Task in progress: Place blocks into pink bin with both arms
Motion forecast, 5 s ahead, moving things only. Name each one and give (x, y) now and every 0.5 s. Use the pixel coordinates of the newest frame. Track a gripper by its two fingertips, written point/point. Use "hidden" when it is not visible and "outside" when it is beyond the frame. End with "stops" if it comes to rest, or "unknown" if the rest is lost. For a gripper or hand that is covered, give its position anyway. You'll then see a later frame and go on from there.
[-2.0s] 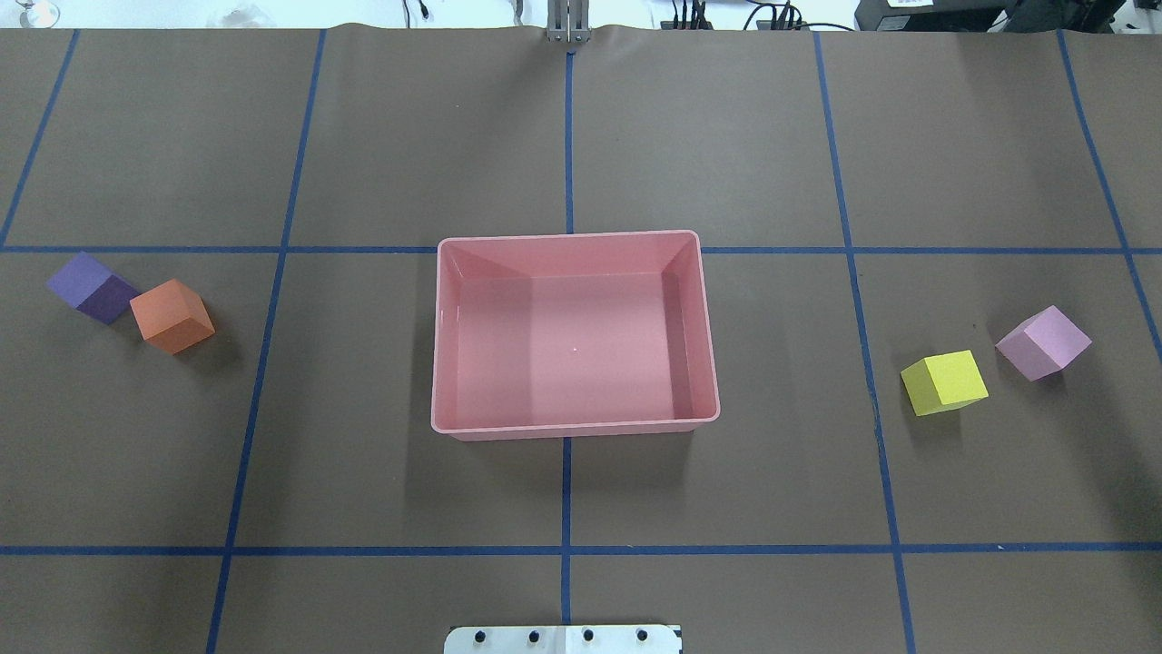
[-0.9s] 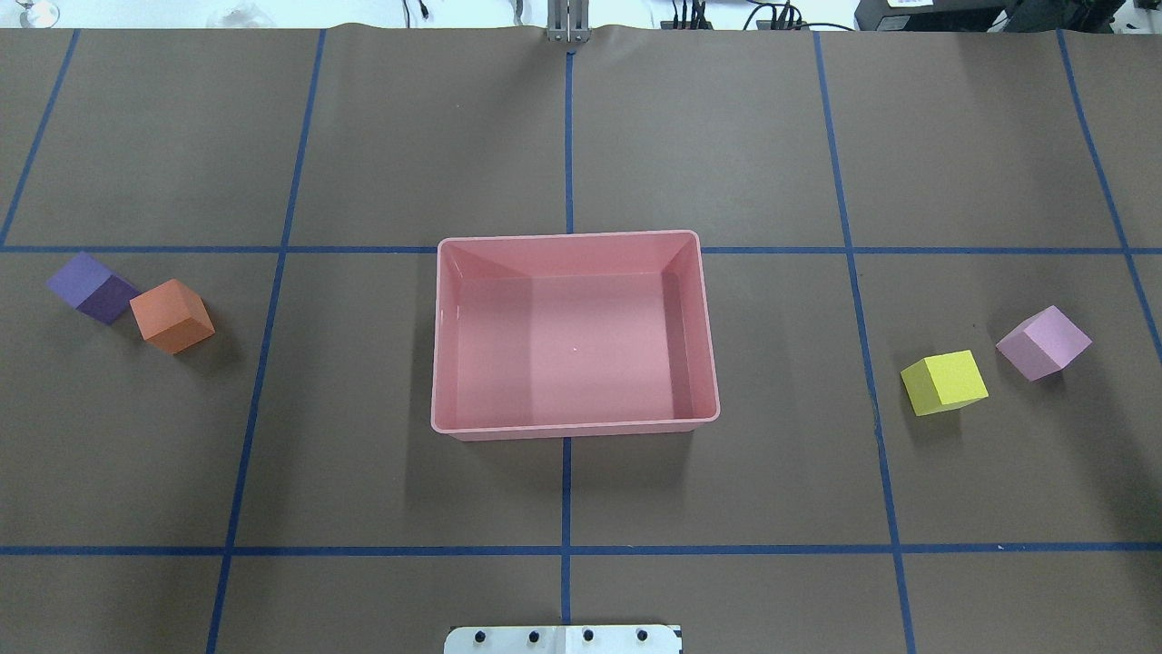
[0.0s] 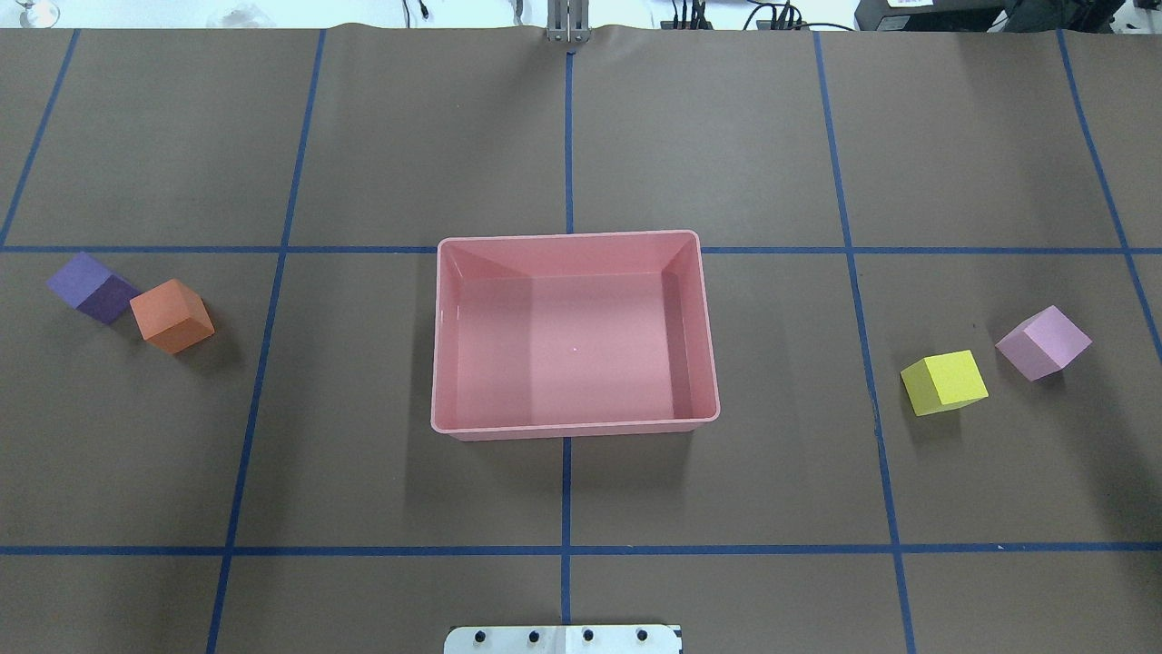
robot's right gripper: outside outside outside outside (1147, 288)/outside (1073, 292)/(1144, 326) (1048, 301)/(1111, 344) (1042, 308)/(1101, 356) (1032, 302)/(1089, 349) (1029, 308)/(1086, 354) (1025, 318)/(1082, 363)

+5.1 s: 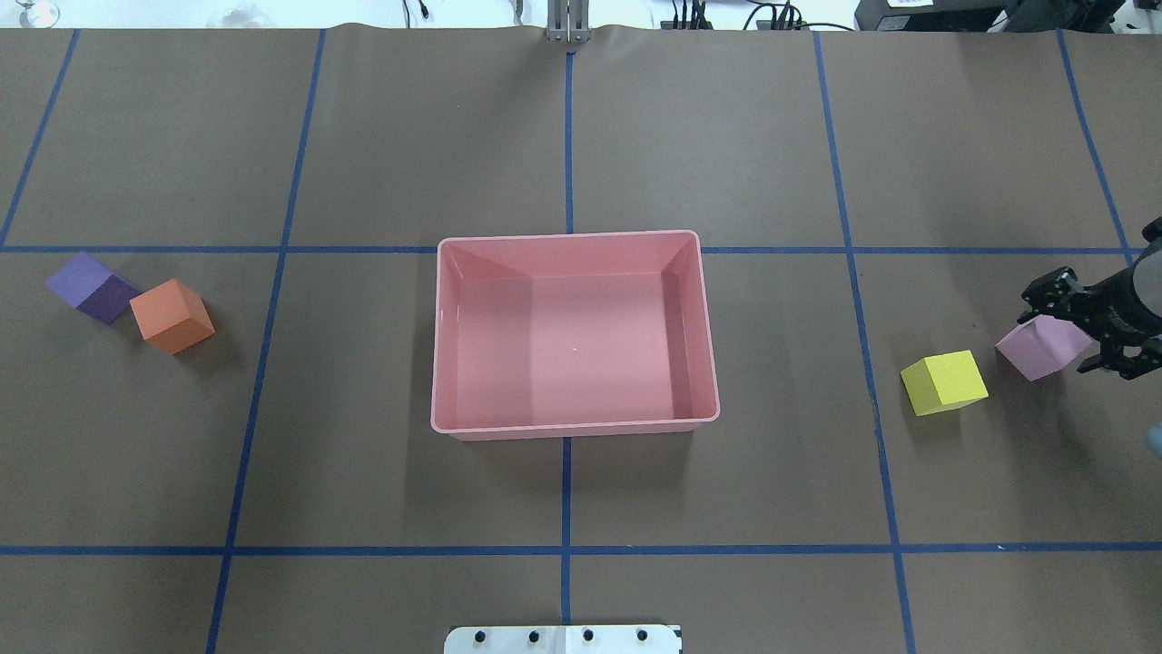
pink block: (1044, 343) (1040, 343) (985, 310) (739, 245) (631, 292) (619, 327) (619, 374) stops
robot's left gripper: outside outside outside outside outside outside outside/(27, 256) (71, 307)/(147, 282) (121, 322)/(190, 295) (137, 325)/(201, 300) (168, 319)/(208, 303)
robot's right gripper: (1025, 320)/(1081, 364) (1025, 327)/(1066, 360) (950, 259)/(988, 290) (726, 222)/(763, 255) (618, 268)/(654, 298) (608, 304)/(645, 332) (603, 288)/(662, 334) (673, 228)/(736, 278) (732, 213)/(796, 260) (740, 214)/(805, 261) (767, 220)/(833, 264)

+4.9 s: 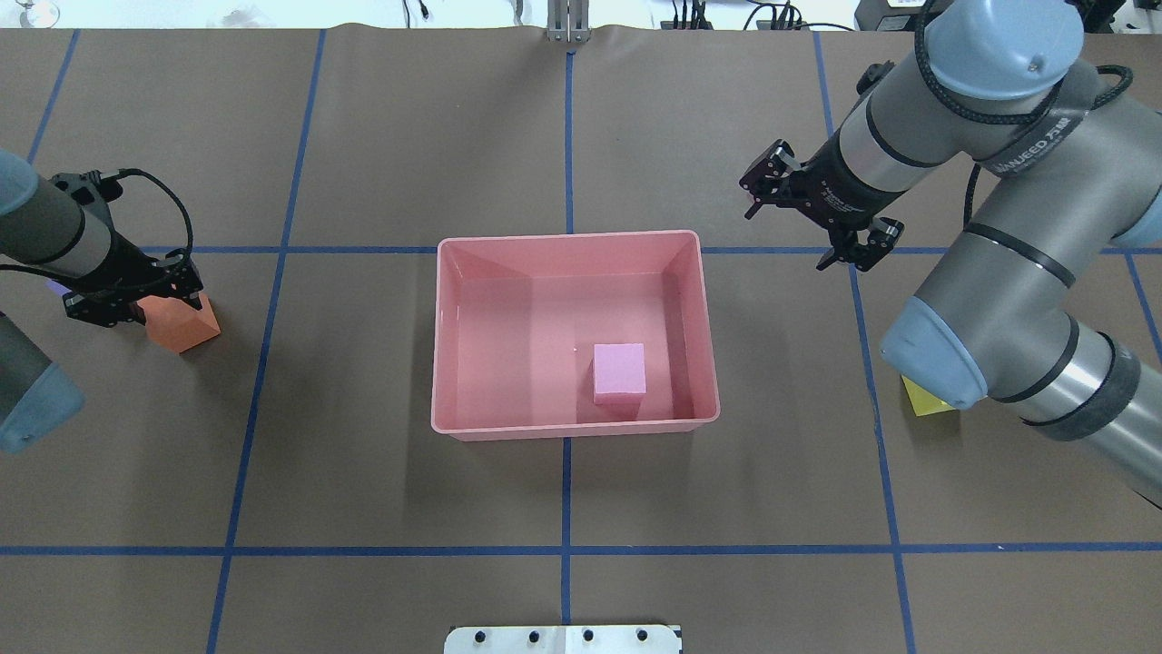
orange block: (178, 316) (232, 300) (378, 255) (488, 311) (520, 342) (534, 356) (546, 369) stops
yellow block: (944, 383) (944, 383) (944, 383) (944, 383) (944, 383) (944, 383) (944, 383) (944, 383) (944, 383) (936, 361) (922, 326)
robot's left gripper: (154, 322)/(199, 305) (228, 291)/(268, 269) (369, 266)/(409, 237) (466, 317)/(505, 291) (500, 349)/(537, 326) (502, 352)/(551, 322) (492, 343)/(555, 304) (490, 337)/(553, 298) (482, 309)/(547, 267) (410, 288)/(480, 252) (263, 307)/(340, 289)
robot's right gripper: (751, 216)/(816, 262) (832, 240)/(903, 275) (925, 280)/(998, 299) (956, 309)/(1028, 319) (959, 329)/(1031, 332) (938, 361)/(1007, 357) (935, 374)/(1001, 364) (932, 383)/(997, 371) (922, 387)/(985, 375) (921, 388)/(964, 379) (905, 332)/(946, 328)

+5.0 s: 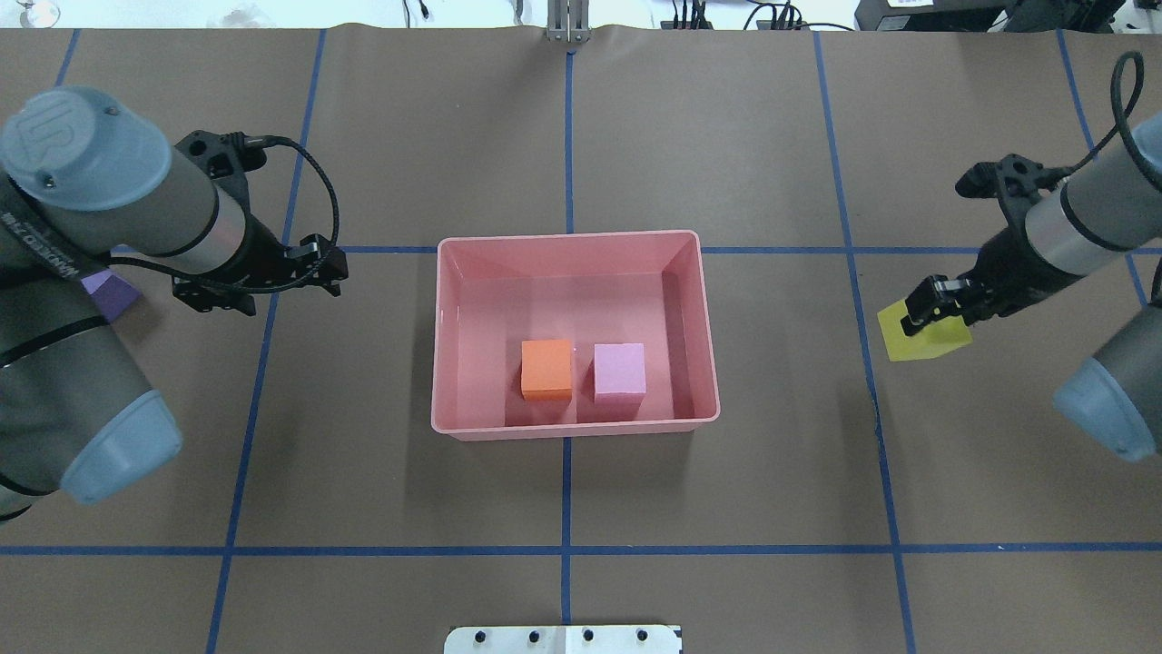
yellow block: (924, 327) (796, 265) (629, 276) (605, 289) (612, 290) (609, 298) stops
purple block: (93, 287) (93, 287) (93, 287) (93, 287) (93, 287) (93, 287) (93, 287) (93, 287) (95, 287) (145, 263) (274, 196)
robot's left gripper: (265, 307)/(342, 289) (151, 307)/(230, 302) (73, 289)/(151, 288) (49, 282)/(128, 281) (37, 283)/(117, 279) (25, 278)/(103, 259) (42, 281)/(110, 248) (41, 288)/(106, 251) (47, 290)/(106, 253) (94, 279)/(126, 256) (218, 205)/(247, 176)
robot's right gripper: (906, 334)/(947, 331) (754, 252)/(801, 259) (605, 263)/(651, 275) (588, 277)/(631, 288) (595, 281)/(639, 292) (588, 270)/(658, 288) (615, 261)/(686, 281) (616, 259)/(687, 279) (617, 258)/(688, 278) (650, 240)/(722, 264) (739, 201)/(810, 230)

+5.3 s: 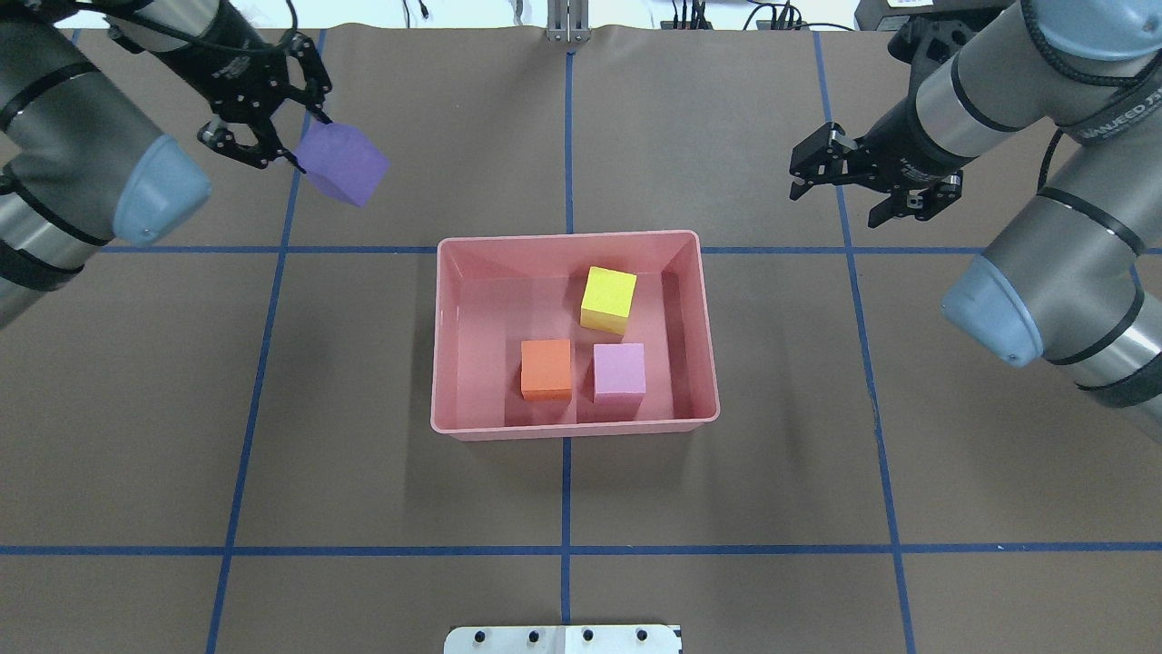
purple block: (341, 162) (424, 240) (497, 310) stops
robot's left gripper: (308, 172)/(336, 139) (466, 271)/(494, 241) (464, 310)/(492, 281) (446, 307)/(499, 254) (286, 311)/(358, 270) (24, 291)/(108, 291) outside outside outside outside outside
robot's right gripper: (795, 195)/(867, 219) (870, 201)/(942, 220) (877, 203)/(949, 222) (885, 206)/(958, 225) (970, 215)/(1045, 236) (1126, 253)/outside outside outside outside stops

